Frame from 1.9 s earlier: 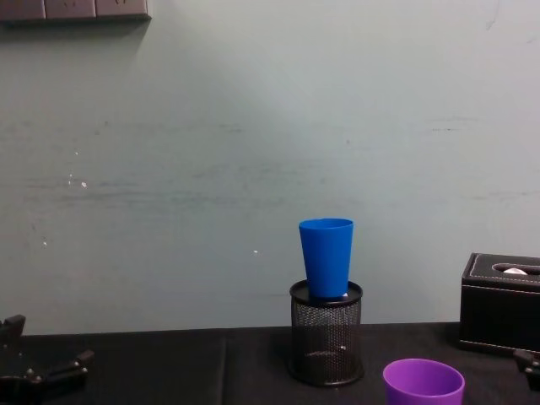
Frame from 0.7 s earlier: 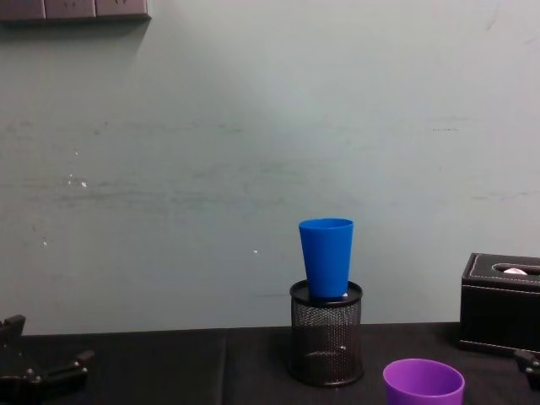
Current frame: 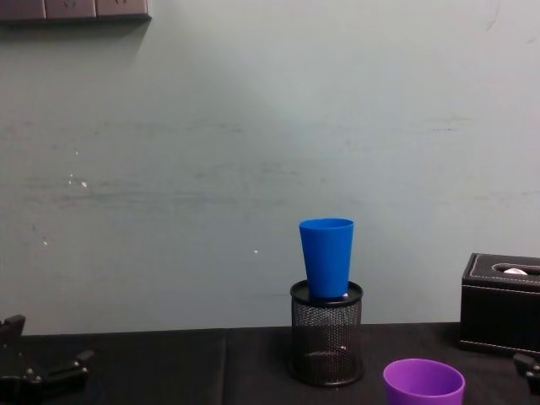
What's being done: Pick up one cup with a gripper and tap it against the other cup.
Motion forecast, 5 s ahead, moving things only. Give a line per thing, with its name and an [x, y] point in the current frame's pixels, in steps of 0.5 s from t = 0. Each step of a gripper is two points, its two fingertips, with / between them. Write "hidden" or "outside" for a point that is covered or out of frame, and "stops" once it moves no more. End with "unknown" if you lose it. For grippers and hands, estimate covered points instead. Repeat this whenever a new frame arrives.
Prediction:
robot's right gripper: [520, 365]/outside [522, 378]/outside [493, 396]/outside outside/[521, 374] outside/[490, 381] outside/[467, 384] outside/[452, 374] outside/[441, 371] outside/[433, 373] outside/[429, 375] [389, 402]/[426, 376]

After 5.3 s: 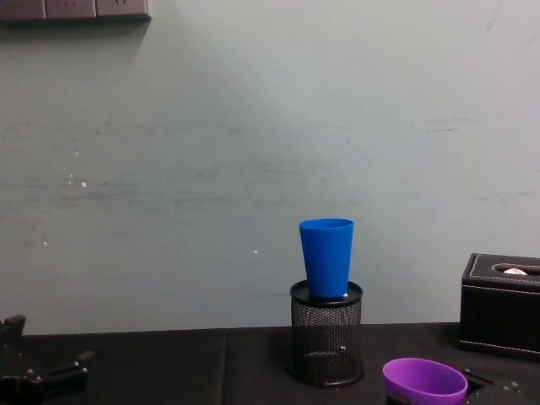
purple plastic cup: [424, 392] [424, 392] [424, 390] [419, 372] [411, 335] [405, 316] [402, 304] [393, 285] [381, 264] [378, 257] [377, 252]
robot's right gripper: [389, 402]/[426, 376] [389, 402]/[426, 376] outside/[425, 378] [386, 391]/[424, 363] [377, 322]/[415, 299] [369, 296]/[407, 274] [370, 290]/[407, 271] [363, 263]/[398, 247] [352, 244]/[386, 229] [349, 235]/[383, 220] [349, 235]/[383, 221]

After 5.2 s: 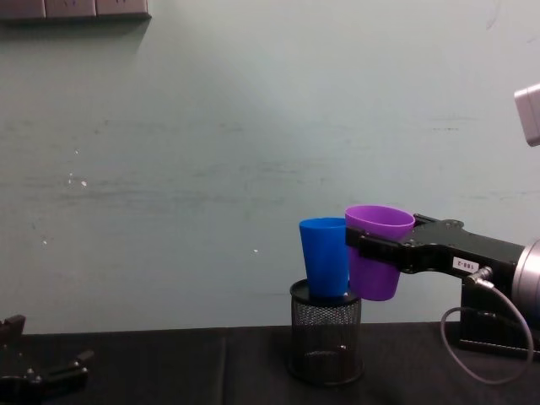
purple plastic cup: [377, 251] [376, 248] [374, 244] [368, 242] [365, 240] [361, 237] [359, 236] [362, 237] [374, 246] [390, 250] [396, 254]
robot's right gripper: [350, 235]/[383, 221] [349, 231]/[383, 219] [346, 226]/[381, 216] [342, 224]/[376, 214] [338, 224]/[372, 214] [336, 220]/[369, 210] [333, 219]/[366, 209] [336, 220]/[369, 210] [347, 229]/[381, 218] [363, 233]/[398, 221] [367, 237]/[403, 225]

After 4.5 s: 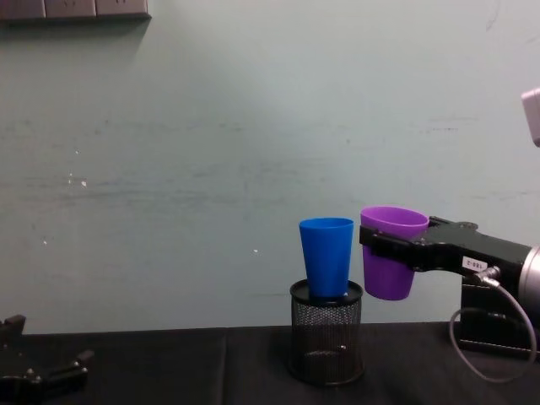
purple plastic cup: [391, 251] [396, 254] [395, 253] [395, 253] [392, 257] [390, 260] [394, 277] [403, 312] [413, 346] [413, 362] [418, 374]
robot's right gripper: [364, 234]/[399, 222] [367, 237]/[403, 225] [366, 236]/[402, 224] [366, 236]/[402, 224] [366, 236]/[402, 224] [360, 241]/[395, 228] [363, 257]/[399, 244] [371, 290]/[406, 277] [380, 327]/[415, 310] [380, 346]/[415, 325] [385, 365]/[420, 343]

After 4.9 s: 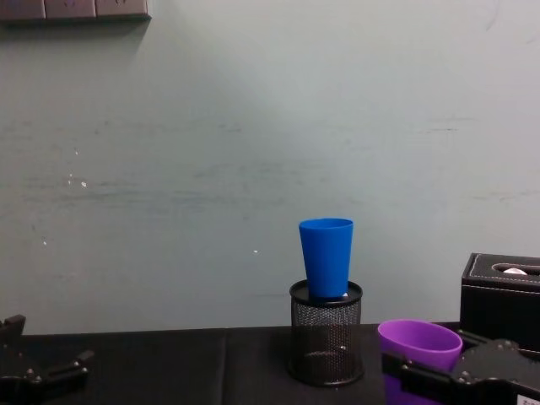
purple plastic cup: [417, 372] [419, 381] [418, 385] [414, 390] stops
robot's right gripper: [385, 360]/[420, 337] [387, 376]/[421, 353] [385, 388]/[420, 365] [381, 395]/[415, 372] [379, 397]/[414, 374] [380, 397]/[414, 374] [380, 397]/[414, 374] [380, 397]/[414, 374] [380, 397]/[414, 374] [376, 401]/[419, 372] [375, 403]/[421, 371]

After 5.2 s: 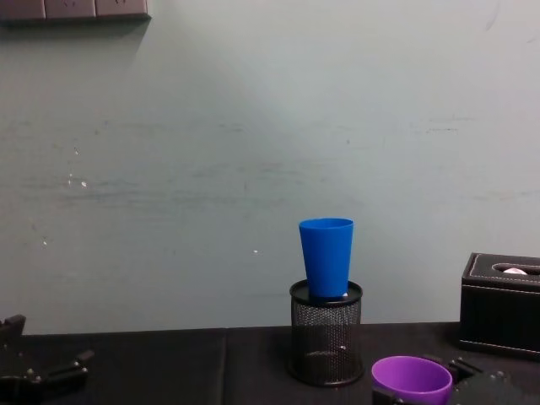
robot's right gripper: [375, 399]/[421, 365] [376, 384]/[424, 347] [373, 345]/[422, 313] [374, 328]/[423, 298] [419, 309]/[475, 289] [458, 326]/[518, 309] [466, 353]/[526, 337] stops

